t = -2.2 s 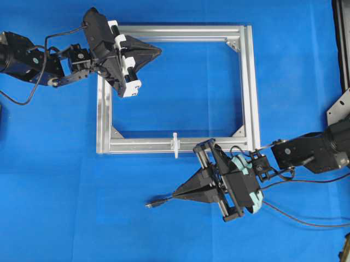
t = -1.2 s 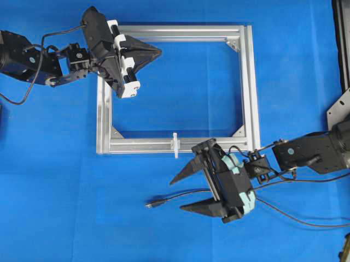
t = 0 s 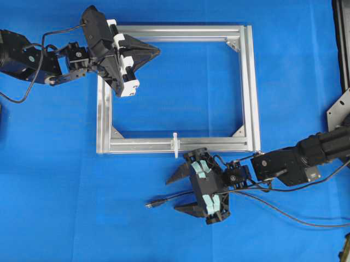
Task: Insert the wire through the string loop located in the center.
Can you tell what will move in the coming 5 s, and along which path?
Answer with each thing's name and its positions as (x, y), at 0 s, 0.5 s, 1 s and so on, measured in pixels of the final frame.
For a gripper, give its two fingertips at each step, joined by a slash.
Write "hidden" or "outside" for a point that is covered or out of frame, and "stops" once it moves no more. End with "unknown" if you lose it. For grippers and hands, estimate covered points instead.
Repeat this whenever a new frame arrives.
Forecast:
black wire with plug: (249, 196) (250, 193) (250, 192) (249, 191) (249, 190) (252, 189) (255, 188) (263, 181) (272, 168) (272, 149) (272, 147)
robot's right gripper: (173, 209)/(168, 186) (175, 197)/(175, 196) (174, 198)/(174, 197) (174, 197)/(174, 196) (174, 197)/(174, 196) (174, 197)/(174, 197) (175, 197)/(174, 196) (209, 186)/(209, 185) (216, 172)/(216, 171) (213, 140)/(212, 139) (213, 140)/(213, 139)

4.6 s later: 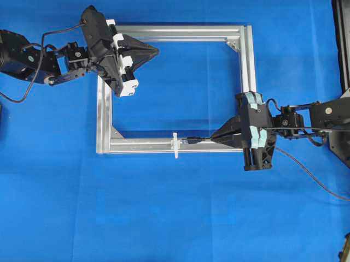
black wire with plug: (272, 147) (272, 147) (272, 147) (272, 147) (269, 148) (262, 151) (255, 155) stops
robot's left gripper: (155, 53)/(156, 55) (155, 54)/(156, 56) (155, 53)/(156, 56) (155, 53)/(156, 56) (155, 53)/(156, 56) (155, 53)/(156, 56) (155, 53)/(156, 56) (155, 54)/(156, 56) (159, 93)/(159, 96) (157, 147)/(156, 149) (158, 145)/(157, 159)
robot's right gripper: (213, 140)/(213, 139) (213, 140)/(213, 139) (213, 140)/(213, 139) (213, 140)/(213, 139) (212, 140)/(212, 139) (195, 143)/(195, 142) (181, 144)/(181, 143) stops

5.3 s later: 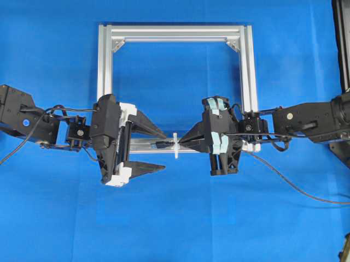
black wire with plug: (254, 156) (254, 156) (254, 156) (254, 156) (254, 156) (254, 156) (254, 157) (254, 157) (254, 157) (247, 161) (226, 169)
robot's left gripper: (162, 134)/(158, 172) (160, 136)/(158, 172) (161, 135)/(158, 171) (161, 135)/(159, 170) (161, 135)/(158, 171) (161, 135)/(159, 170) (160, 147)/(160, 153) (160, 147)/(160, 153) (160, 147)/(160, 153) (151, 146)/(151, 152) (110, 137)/(110, 143)
robot's right gripper: (180, 144)/(180, 143) (180, 144)/(180, 143) (181, 144)/(181, 143) (180, 144)/(180, 143) (180, 144)/(180, 143) (181, 144)/(181, 143) (181, 146)/(181, 145) (181, 146)/(181, 144) (182, 162)/(181, 126) stops

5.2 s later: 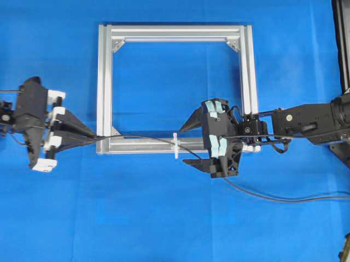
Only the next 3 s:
robot's left gripper: (91, 136)/(91, 141) (78, 135)/(77, 141) (79, 121)/(74, 154) (82, 119)/(77, 152) (88, 119)/(83, 152) stops
robot's right gripper: (181, 165)/(180, 128) (179, 165)/(178, 129) (181, 166)/(179, 130) (183, 166)/(182, 129) (187, 163)/(185, 123) stops

